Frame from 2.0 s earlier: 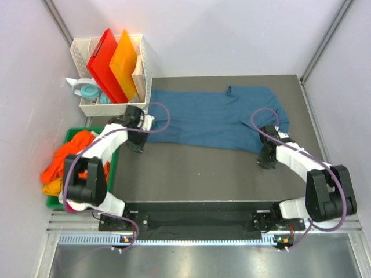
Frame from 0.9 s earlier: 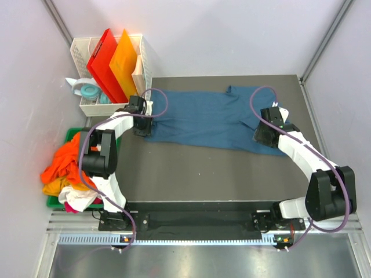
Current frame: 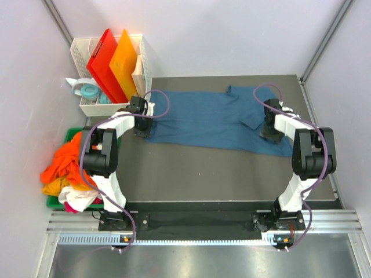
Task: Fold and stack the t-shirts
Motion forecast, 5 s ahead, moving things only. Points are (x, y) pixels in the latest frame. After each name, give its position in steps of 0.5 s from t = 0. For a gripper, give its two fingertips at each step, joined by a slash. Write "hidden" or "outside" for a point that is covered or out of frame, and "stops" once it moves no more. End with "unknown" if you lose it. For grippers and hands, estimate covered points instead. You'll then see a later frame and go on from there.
blue t-shirt: (221, 120) (221, 125) (221, 136) (221, 143) stops
robot's left gripper: (148, 138)/(148, 138) (147, 144)/(147, 144) (145, 152)/(145, 152) (140, 158)/(140, 158) (134, 151)/(148, 159) (146, 137)/(146, 137) (143, 132)/(144, 132) (142, 132)/(142, 132) (142, 134)/(142, 134) (141, 134)/(143, 134) (142, 121)/(143, 121)
robot's right gripper: (267, 139)/(275, 143) (271, 142)/(271, 142) (274, 156)/(274, 156) (273, 168)/(275, 169) (271, 145)/(284, 153) (258, 145)/(268, 148) (249, 152)/(258, 154) (250, 152)/(253, 153) (250, 139)/(250, 139) (240, 131)/(255, 135) (243, 91)/(256, 94)

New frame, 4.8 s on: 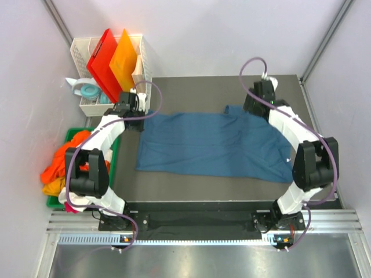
robot's left gripper: (141, 129)/(143, 129) (141, 121)/(142, 122) (140, 124)/(141, 124) (140, 125)/(141, 125) (140, 128)/(141, 128) (142, 128)/(143, 128) (144, 128)/(145, 128) (144, 128)/(145, 128) (143, 129)/(144, 129) stops
robot's right gripper: (246, 109)/(258, 112) (245, 98)/(256, 101) (244, 101)/(253, 104) (246, 107)/(247, 108) (248, 109)/(248, 109) (252, 123)/(252, 123) (242, 135)/(254, 140) (243, 119)/(253, 123) (255, 128)/(265, 132) (256, 129)/(263, 131) (258, 130)/(258, 130)

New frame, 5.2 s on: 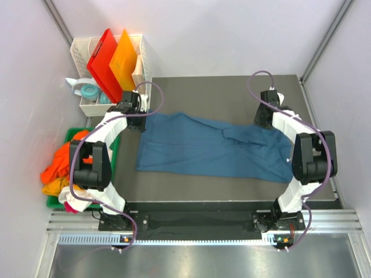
robot's left gripper: (143, 131)/(144, 131) (143, 131)/(144, 131) (143, 132)/(144, 132) (143, 125)/(146, 125) (144, 112)/(148, 113) (145, 116)/(150, 116) (148, 116)/(148, 116) (147, 116)/(147, 116) (149, 136)/(149, 136) (143, 126)/(154, 128) (146, 128)/(152, 129)
robot's right gripper: (257, 125)/(263, 127) (254, 124)/(261, 126) (257, 126)/(257, 126) (256, 121)/(257, 121) (255, 127)/(255, 127) (255, 128)/(255, 128) (255, 128)/(255, 128) (252, 128)/(253, 128) (251, 131)/(251, 131) stops

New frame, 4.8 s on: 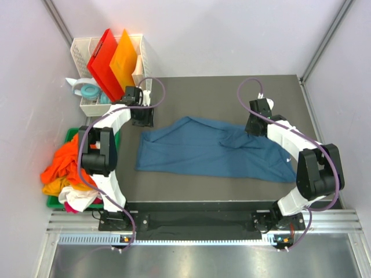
blue t-shirt: (216, 151) (216, 151) (216, 151) (215, 145) (217, 141) (219, 139) (219, 140) (217, 145) (218, 152) (219, 154) (216, 152)
robot's left gripper: (145, 126)/(153, 126) (147, 130)/(152, 131) (149, 136)/(149, 136) (146, 112)/(146, 112) (148, 105)/(148, 105) (148, 104)/(148, 104) (145, 106)/(145, 106) (140, 113)/(140, 113) (136, 128)/(136, 128) (134, 135)/(134, 135) (134, 118)/(134, 118)
robot's right gripper: (249, 132)/(249, 132) (249, 132)/(249, 132) (249, 132)/(249, 132) (255, 111)/(255, 111) (262, 96)/(263, 96) (267, 78)/(268, 78) (269, 91)/(269, 91) (277, 104)/(277, 104) (275, 133)/(275, 133) (284, 148)/(284, 148) (288, 150)/(288, 150)

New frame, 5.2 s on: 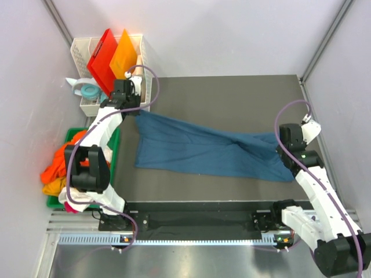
robot's left gripper: (136, 111)/(136, 111) (135, 127)/(135, 127) (136, 139)/(136, 139) (139, 145)/(139, 145) (134, 143)/(144, 146) (143, 132)/(148, 132) (144, 138)/(149, 138) stops
robot's right gripper: (287, 147)/(287, 147) (288, 147)/(288, 147) (286, 155)/(286, 155) (280, 165)/(281, 165) (275, 158)/(285, 167) (257, 150)/(261, 152) (254, 148)/(255, 148) (246, 152)/(248, 153) (245, 159)/(248, 160) (244, 143)/(245, 143) (246, 161)/(246, 161)

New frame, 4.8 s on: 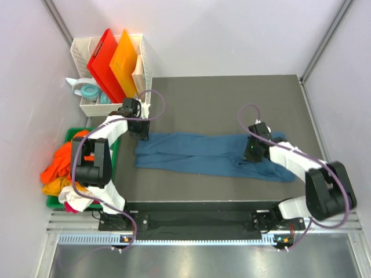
blue t-shirt: (219, 155) (219, 155) (219, 155) (218, 155) (220, 151) (223, 138) (223, 138) (223, 138) (220, 138) (217, 137) (211, 138)
robot's left gripper: (144, 139)/(148, 140) (145, 139)/(149, 140) (142, 144)/(146, 145) (141, 153)/(144, 154) (146, 165)/(148, 167) (149, 170)/(151, 173) (154, 134)/(157, 137) (159, 135)/(161, 136) (157, 150)/(158, 151) (164, 173)/(164, 174) (182, 185)/(182, 186)
robot's right gripper: (245, 159)/(246, 159) (247, 166)/(249, 167) (252, 157)/(256, 158) (253, 158)/(256, 160) (254, 152)/(258, 153) (255, 119)/(260, 121) (264, 109)/(268, 111) (264, 151)/(264, 151) (268, 138)/(268, 138) (258, 114)/(258, 114) (229, 108)/(229, 108)

